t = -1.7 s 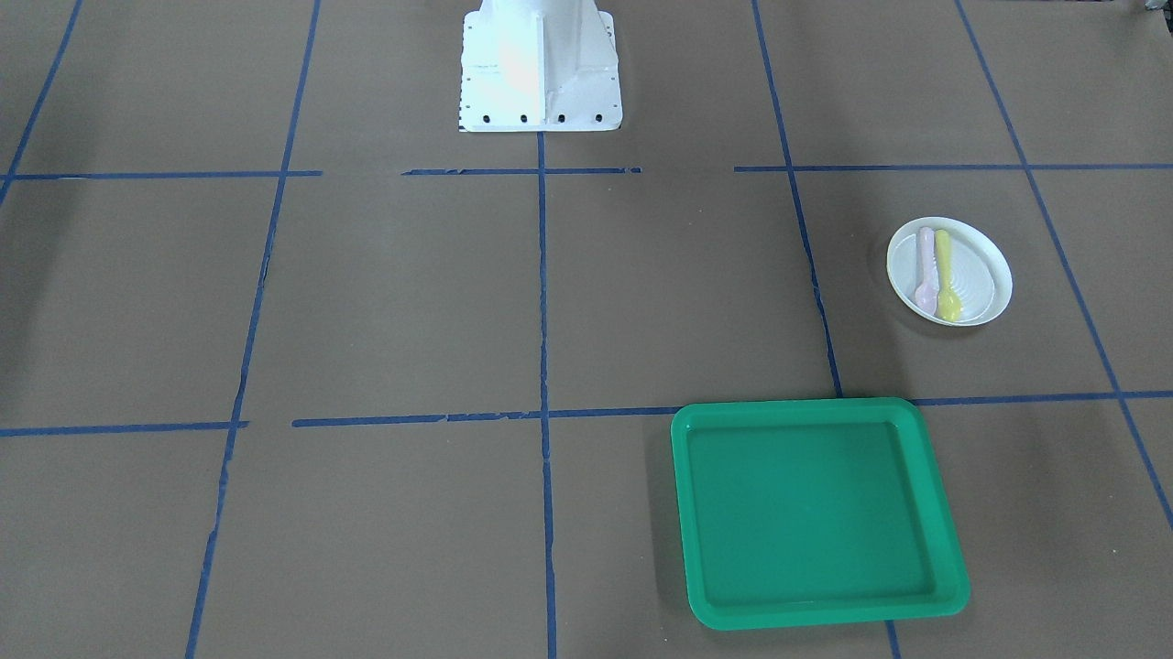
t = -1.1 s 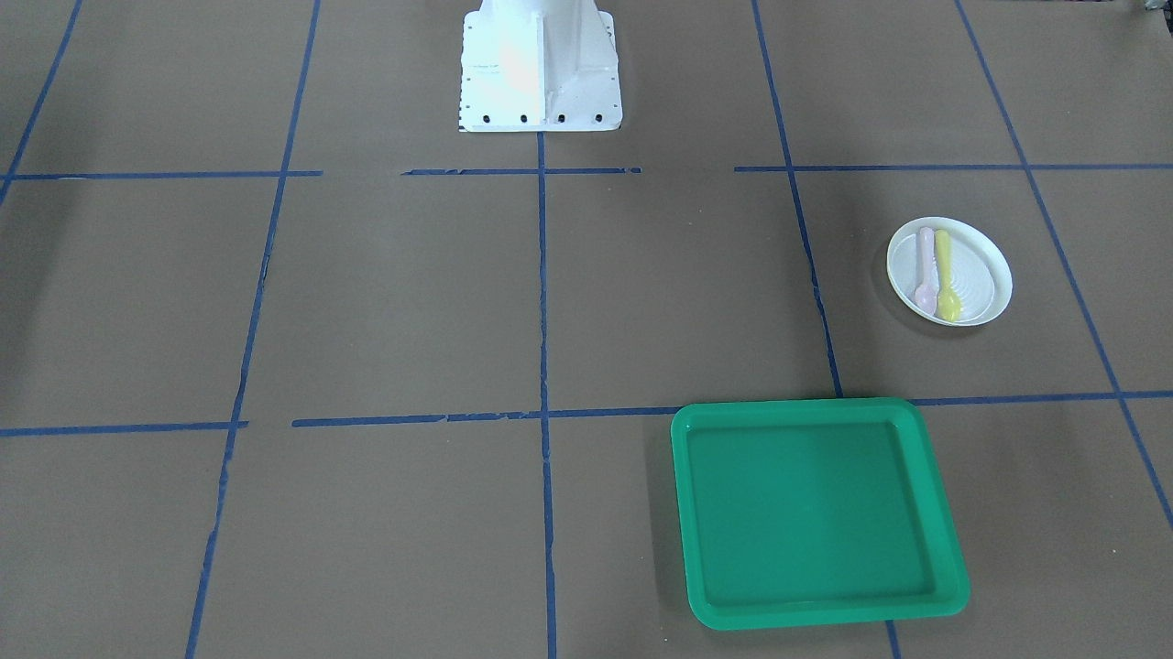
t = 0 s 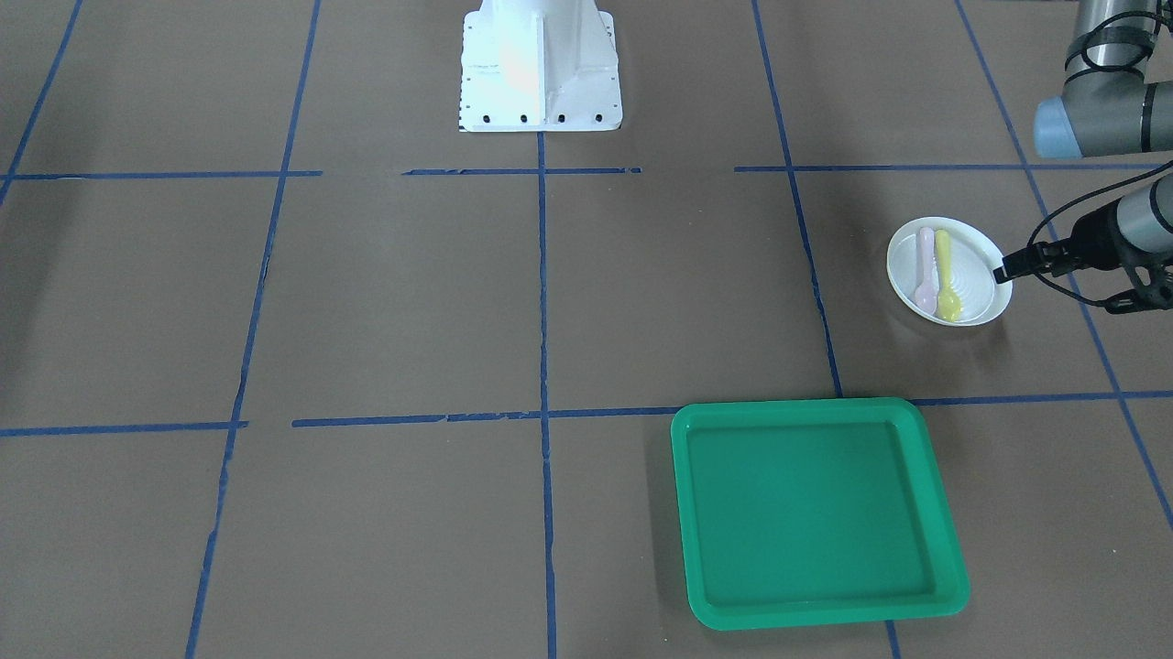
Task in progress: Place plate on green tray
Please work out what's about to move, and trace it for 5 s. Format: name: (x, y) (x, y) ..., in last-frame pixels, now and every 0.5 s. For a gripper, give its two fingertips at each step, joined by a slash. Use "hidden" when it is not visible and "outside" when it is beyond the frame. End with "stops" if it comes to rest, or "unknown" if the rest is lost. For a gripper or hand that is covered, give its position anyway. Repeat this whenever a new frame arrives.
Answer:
white plate: (949, 271) (949, 271) (949, 271) (949, 271) (945, 271) (935, 270) (924, 269) (942, 309) (933, 382) (918, 460) (877, 486)
yellow spoon: (946, 278) (946, 278) (946, 278) (946, 278) (942, 278) (932, 277) (923, 276) (939, 317) (929, 388) (913, 466) (874, 490)
pink spoon: (926, 271) (926, 271) (926, 271) (926, 271) (921, 271) (911, 272) (901, 273) (915, 314) (906, 390) (890, 471) (852, 498)
robot's left gripper: (1056, 270)/(1003, 277) (1034, 264)/(982, 270) (1029, 264)/(982, 269) (1024, 265)/(984, 269) (1019, 266)/(985, 269) (999, 267)/(997, 267) (982, 259)/(981, 259) (1002, 294)/(1000, 294) (987, 366)/(986, 366) (964, 434)/(963, 435) (892, 462)/(891, 462)

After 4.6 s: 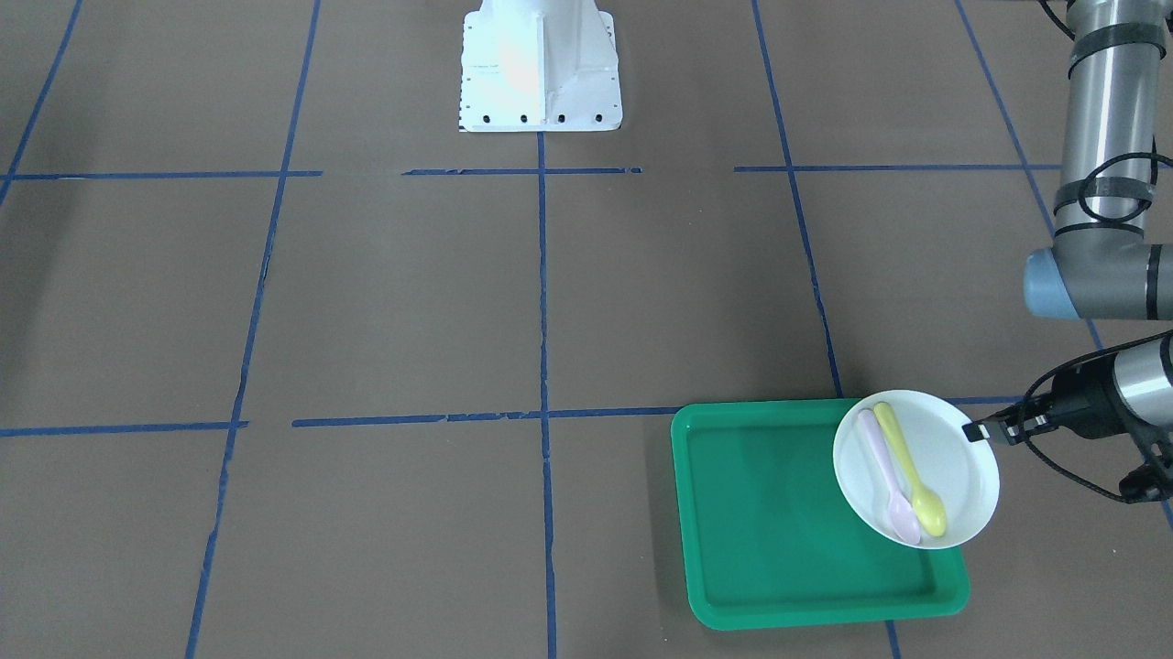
white plate: (916, 469) (872, 488) (828, 507) (819, 511) stops
yellow spoon: (911, 474) (869, 492) (828, 511) stops
pink spoon: (889, 480) (847, 500) (806, 521) (797, 525) stops
robot's left gripper: (960, 440)/(959, 440) (888, 462)/(887, 463) (885, 457)/(869, 467) (963, 425)/(921, 448) (1082, 386)/(1027, 399) (1153, 296)/(1095, 298) outside/(1120, 216) outside/(1121, 206) outside/(1124, 195) outside/(1145, 186) outside/(1161, 186)

